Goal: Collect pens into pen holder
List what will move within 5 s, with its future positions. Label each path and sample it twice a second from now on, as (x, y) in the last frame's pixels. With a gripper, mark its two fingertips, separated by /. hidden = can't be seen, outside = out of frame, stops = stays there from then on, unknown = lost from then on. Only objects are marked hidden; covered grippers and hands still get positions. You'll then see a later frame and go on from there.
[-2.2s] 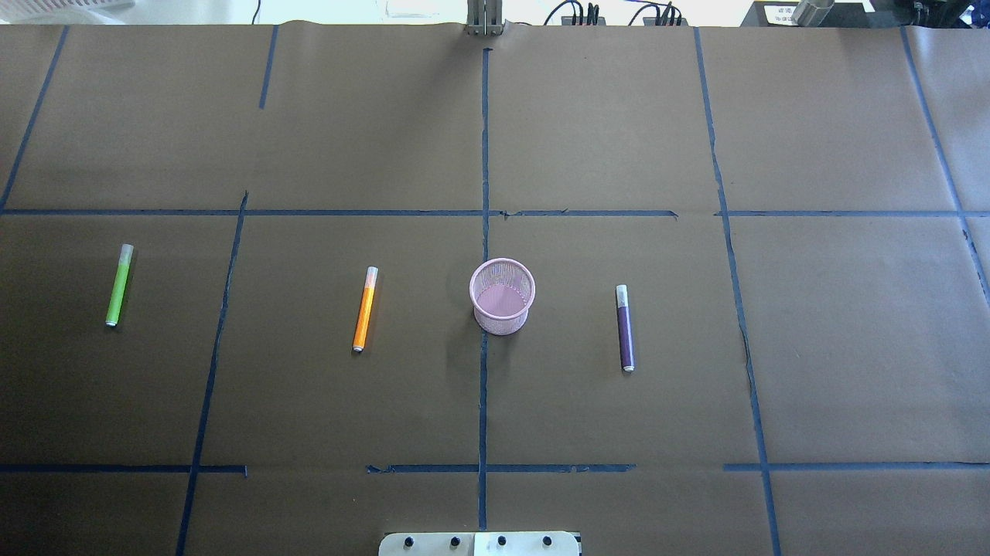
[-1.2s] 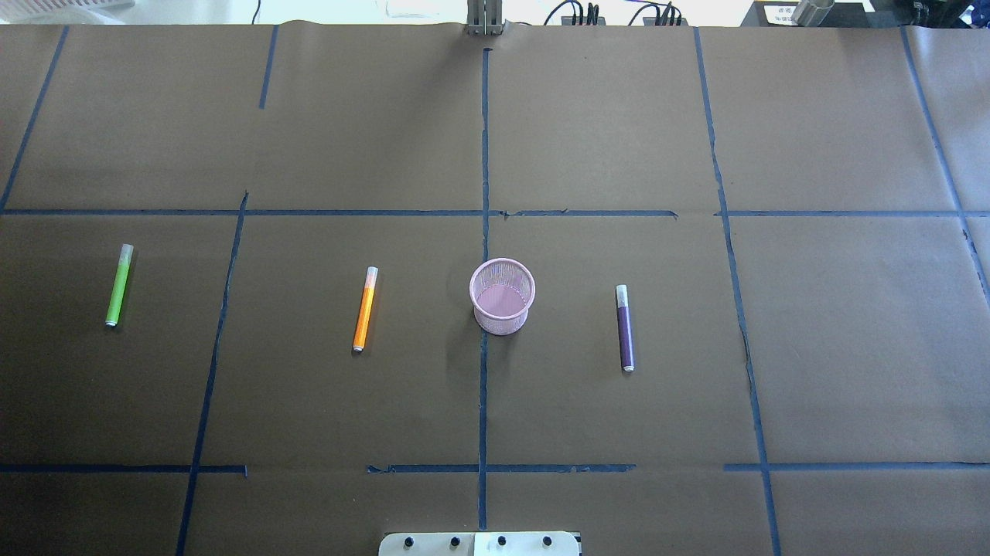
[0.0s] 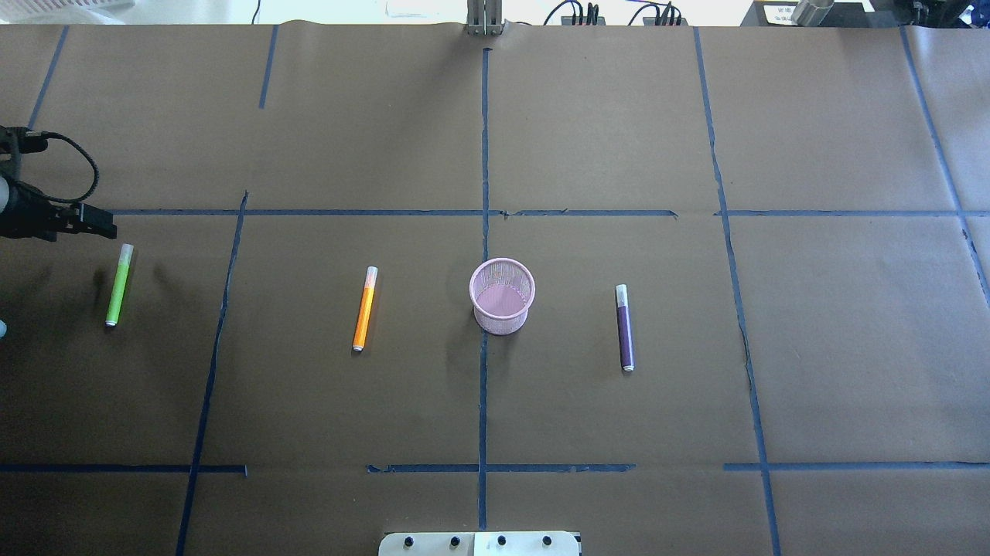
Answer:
green pen: (119, 286) (119, 286) (119, 286) (119, 286) (142, 262) (167, 236) (268, 204) (408, 227) (478, 240) (495, 246) (504, 275)
robot's left gripper: (70, 240)/(126, 239) (91, 255)/(143, 255) (92, 259)/(143, 259) (112, 262)/(133, 262) (120, 253)/(130, 253) (171, 206)/(182, 207) (267, 166)/(278, 167) (402, 193)/(413, 194) (476, 208)/(488, 208) (484, 217)/(496, 217) (490, 232)/(504, 233)

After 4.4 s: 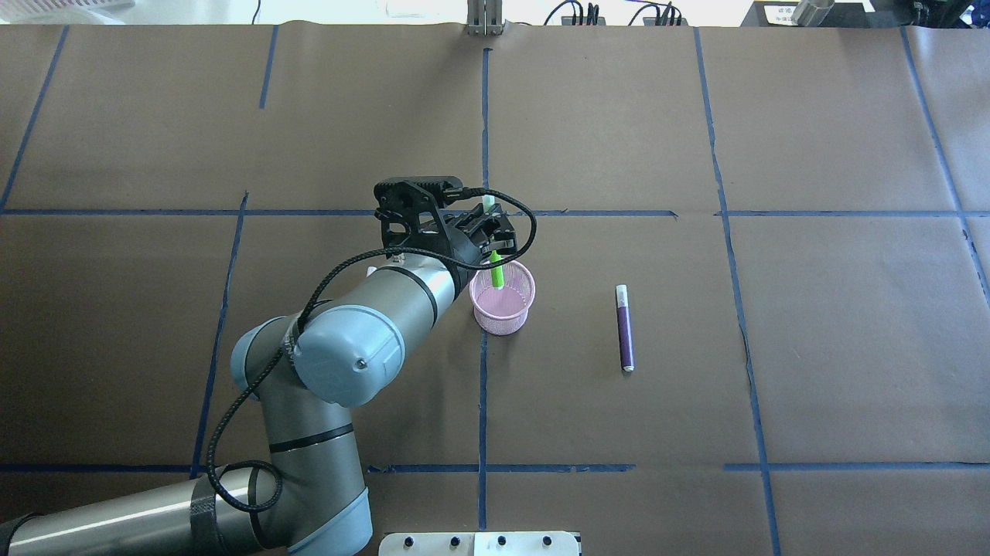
green pen: (493, 242) (502, 272) (497, 293) stops
robot's left gripper: (485, 215)/(496, 215) (489, 232)/(502, 233) (483, 236)/(530, 239) (459, 264)/(523, 272) (353, 271)/(417, 281) (255, 229)/(318, 250) (245, 225)/(308, 246) stops

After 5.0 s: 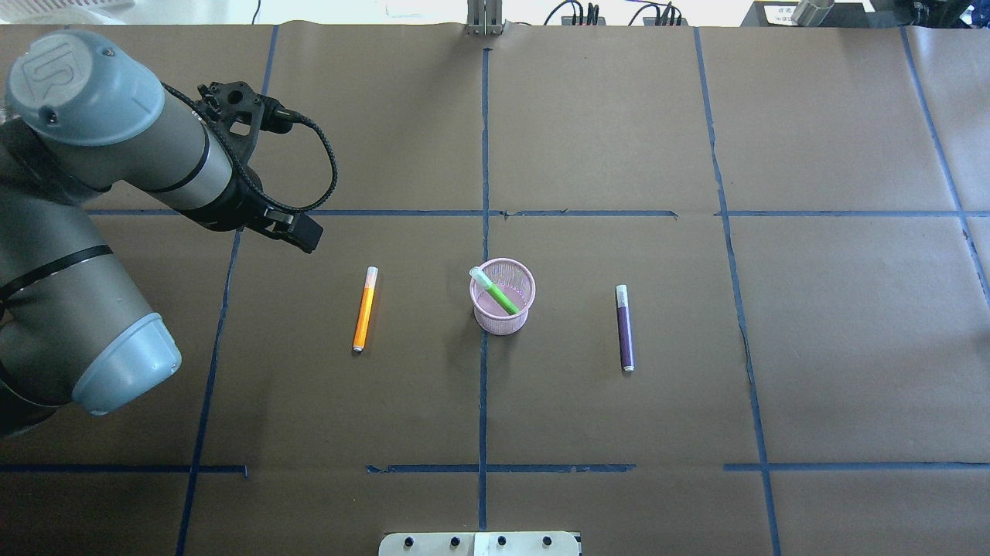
yellow pen: hidden hidden hidden hidden (840, 129) (719, 137) (640, 179) (561, 221) (494, 258) (498, 270) (499, 283)
robot's right gripper: outside outside outside (949, 149)/(957, 143) (805, 117)/(812, 111) (656, 126)/(665, 122) (528, 179)/(539, 177) (487, 226)/(498, 222) (487, 255)/(497, 250) (490, 258)/(502, 253) (465, 264)/(516, 244)

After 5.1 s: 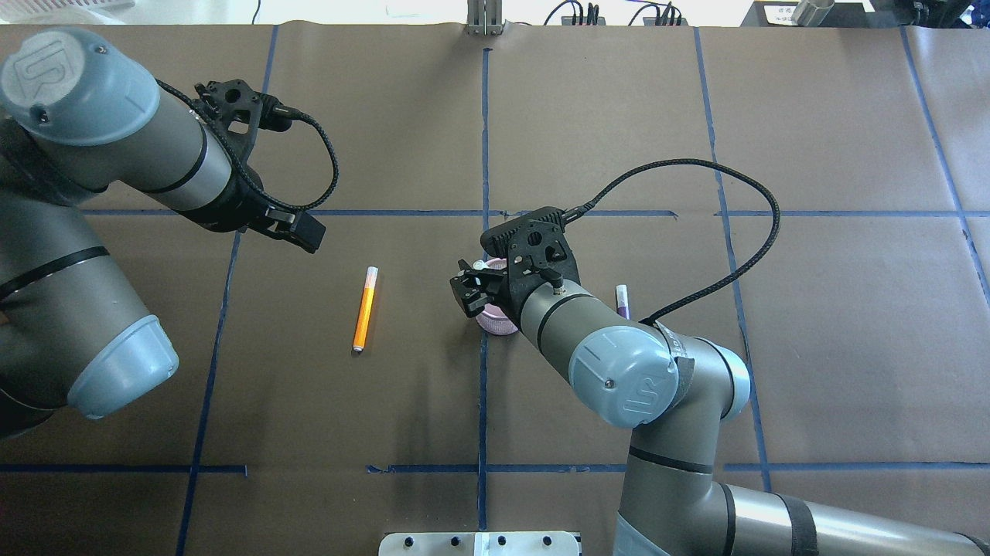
orange pen: (365, 309) (365, 309) (365, 309) (365, 309) (365, 309) (365, 309) (365, 309) (365, 309) (369, 307) (383, 282) (416, 244)
robot's left gripper: (249, 226)/(313, 245) (253, 230)/(317, 244) (280, 242)/(341, 248) (314, 264)/(369, 267) (330, 280)/(381, 283) (341, 291)/(384, 293) (351, 295)/(377, 296) (357, 296)/(372, 297) (358, 297)/(373, 298) (376, 281)/(386, 281) (404, 226)/(415, 226)
robot's right gripper: (463, 262)/(520, 241) (513, 228)/(573, 217) (609, 189)/(672, 190) (682, 208)/(745, 206) (694, 216)/(757, 213) stops

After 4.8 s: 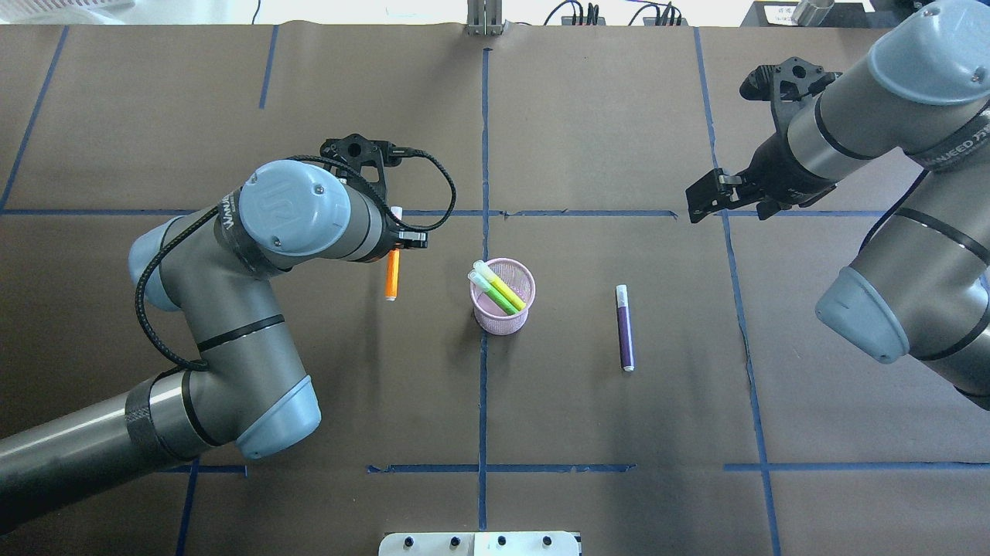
orange pen: (393, 255) (446, 231) (500, 236) (506, 256) (509, 278) (518, 290) stops
robot's left gripper: (387, 249)/(398, 250) (437, 215)/(449, 216) (489, 221)/(501, 222) (506, 249)/(518, 250) (500, 256)/(526, 259) (481, 251)/(543, 257) (438, 238)/(501, 249) (357, 225)/(418, 237) (281, 221)/(338, 240) (272, 222)/(328, 242) (272, 220)/(330, 240)
robot's right gripper: (694, 217)/(757, 214) (692, 219)/(755, 215) (691, 219)/(754, 215) (691, 219)/(754, 215) (690, 218)/(753, 215) (686, 224)/(748, 220) (669, 243)/(731, 237) (640, 278)/(702, 275) (612, 326)/(672, 326) (611, 328)/(661, 329) (609, 327)/(645, 327)

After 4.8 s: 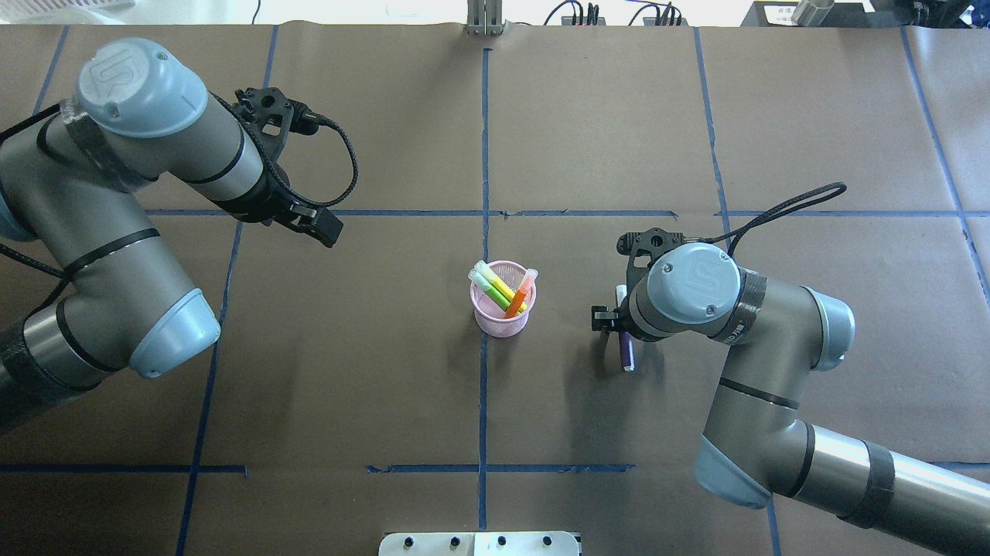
purple pen: (625, 327) (622, 327) (620, 319) (618, 297) (616, 275) (600, 244) (572, 217) (549, 234) (526, 251) (517, 268) (512, 285)
robot's left gripper: (272, 220)/(329, 240) (272, 220)/(330, 240) (272, 222)/(329, 241) (272, 222)/(330, 241) (272, 224)/(330, 243) (267, 231)/(324, 248) (251, 240)/(308, 258) stops
robot's right gripper: (610, 327)/(651, 328) (609, 326)/(639, 327) (619, 323)/(628, 324) (620, 320)/(629, 320) (613, 293)/(623, 294) (610, 226)/(620, 227) (564, 212)/(574, 213) (527, 226)/(538, 227) (520, 251)/(530, 252) (516, 257)/(529, 258) (490, 264)/(551, 268)

